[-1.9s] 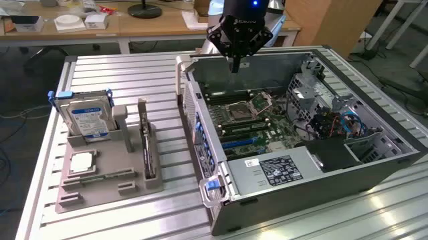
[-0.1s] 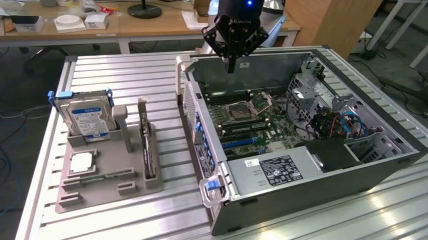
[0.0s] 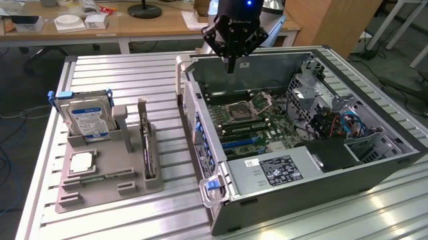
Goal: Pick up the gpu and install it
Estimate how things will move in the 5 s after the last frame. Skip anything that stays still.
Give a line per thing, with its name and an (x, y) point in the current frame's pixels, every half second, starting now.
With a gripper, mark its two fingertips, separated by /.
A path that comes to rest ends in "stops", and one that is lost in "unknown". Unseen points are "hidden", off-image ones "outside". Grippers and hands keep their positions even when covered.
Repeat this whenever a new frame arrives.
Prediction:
gripper: (228, 72)/(228, 72) (227, 73)/(227, 73) (226, 73)/(226, 73) (223, 73)/(223, 73) (221, 73)/(221, 73) (219, 73)/(219, 73) (216, 74)/(216, 74) (214, 74)/(214, 74) (212, 74)/(212, 74) (209, 74)/(209, 74) (206, 75)/(206, 75)

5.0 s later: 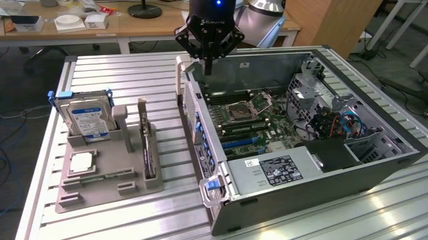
gripper: (206, 75)/(206, 75) (204, 75)/(204, 75) (202, 75)/(202, 75) (199, 75)/(199, 75) (196, 76)/(196, 76) (194, 76)/(194, 76) (192, 76)/(191, 76) (189, 76)/(189, 76) (186, 77)/(186, 77) (183, 77)/(183, 77) (180, 77)/(180, 77)

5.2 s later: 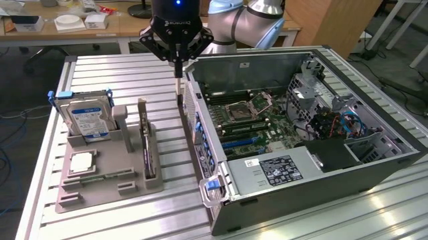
gripper: (179, 78)/(178, 78) (175, 78)/(175, 78) (172, 78)/(172, 78) (169, 79)/(169, 79) (165, 79)/(165, 79) (161, 80)/(161, 80) (157, 80)/(157, 80) (154, 81)/(154, 81) (150, 81)/(150, 81) (145, 82)/(145, 82) (141, 82)/(141, 82)

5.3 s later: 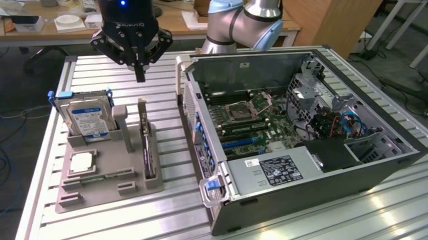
gripper: (141, 82)/(141, 82) (141, 82)/(141, 82) (141, 82)/(141, 82) (143, 82)/(139, 82) (149, 81)/(133, 82) (153, 80)/(128, 82) (153, 80)/(128, 83) (154, 84)/(128, 87) (154, 87)/(129, 90) stops

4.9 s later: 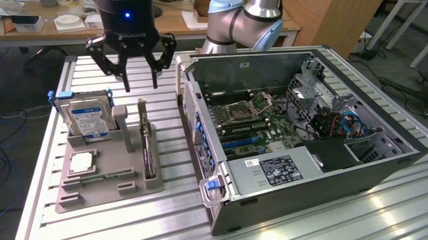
gripper: (154, 88)/(129, 91) (154, 91)/(130, 94) (154, 94)/(129, 97) (153, 96)/(129, 99) (154, 99)/(129, 102) (154, 101)/(130, 104) (154, 103)/(130, 106) (154, 105)/(130, 108) (154, 106)/(131, 109) stops

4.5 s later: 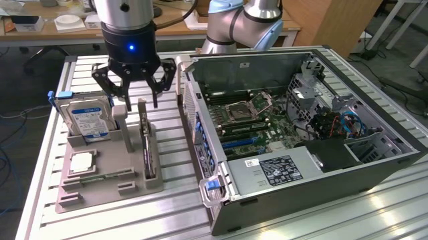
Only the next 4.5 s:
gripper: (154, 107)/(131, 110) (155, 109)/(131, 112) (155, 111)/(131, 114) (155, 112)/(131, 115) (155, 113)/(132, 116) (155, 114)/(132, 117) (155, 115)/(132, 119) (156, 116)/(132, 120) stops

